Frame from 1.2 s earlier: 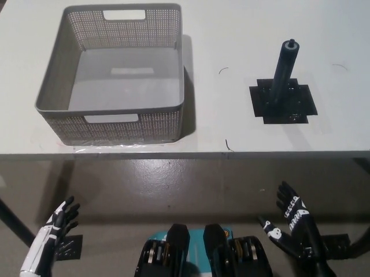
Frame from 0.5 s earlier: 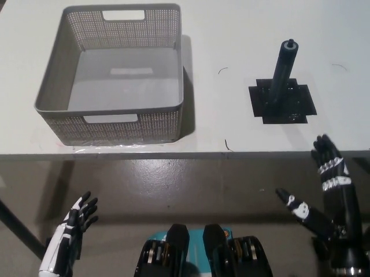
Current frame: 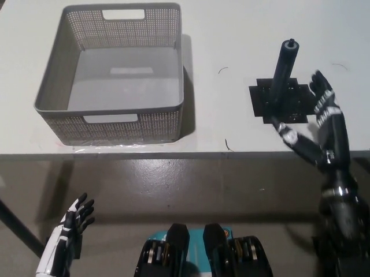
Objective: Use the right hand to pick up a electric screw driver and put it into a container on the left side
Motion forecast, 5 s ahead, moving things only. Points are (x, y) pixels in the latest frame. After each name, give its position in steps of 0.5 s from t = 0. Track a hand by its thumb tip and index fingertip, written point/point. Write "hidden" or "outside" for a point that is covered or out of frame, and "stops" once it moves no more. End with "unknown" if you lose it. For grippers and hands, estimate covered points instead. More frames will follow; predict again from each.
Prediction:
black cylindrical electric screwdriver: (283, 73) (283, 73) (283, 73) (283, 73) (280, 72) (275, 74) (282, 74) (267, 42) (221, 4) (161, 7) (126, 28)
left robot hand: (71, 212)/(86, 194) (69, 219)/(84, 201) (69, 220)/(86, 201) (69, 223)/(86, 204) (71, 224)/(87, 205) (71, 224)/(88, 205) (69, 225)/(86, 205) (67, 226)/(86, 207) (68, 229)/(86, 210) (72, 231)/(88, 211) (75, 230)/(91, 210)
right robot hand: (272, 118)/(317, 71) (273, 84)/(309, 50) (271, 74)/(309, 50) (253, 85)/(291, 69) (247, 79)/(286, 68) (262, 67)/(276, 59) (267, 64)/(269, 49) (259, 45)/(262, 25) outside outside (110, 16)/(110, 9)

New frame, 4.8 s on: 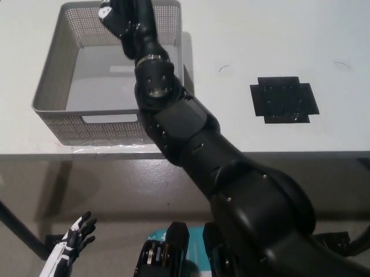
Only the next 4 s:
black cylindrical electric screwdriver: (123, 15) (131, 48) (141, 66) (142, 83) (135, 86) stops
left robot hand: (75, 231)/(90, 212) (77, 228)/(92, 207) (82, 223)/(97, 202) (84, 222)/(99, 202) (86, 221)/(100, 201) (87, 221)/(100, 201) (84, 223)/(98, 204) (73, 220)/(88, 200) (70, 204)/(86, 184)
right robot hand: (106, 1)/(109, 0) (116, 40)/(111, 24) (127, 57)/(120, 45) (115, 59)/(134, 34) (105, 37)/(142, 18) (140, 8)/(185, 0) (213, 51)/(261, 20) (279, 173)/(328, 116) (259, 229)/(296, 179)

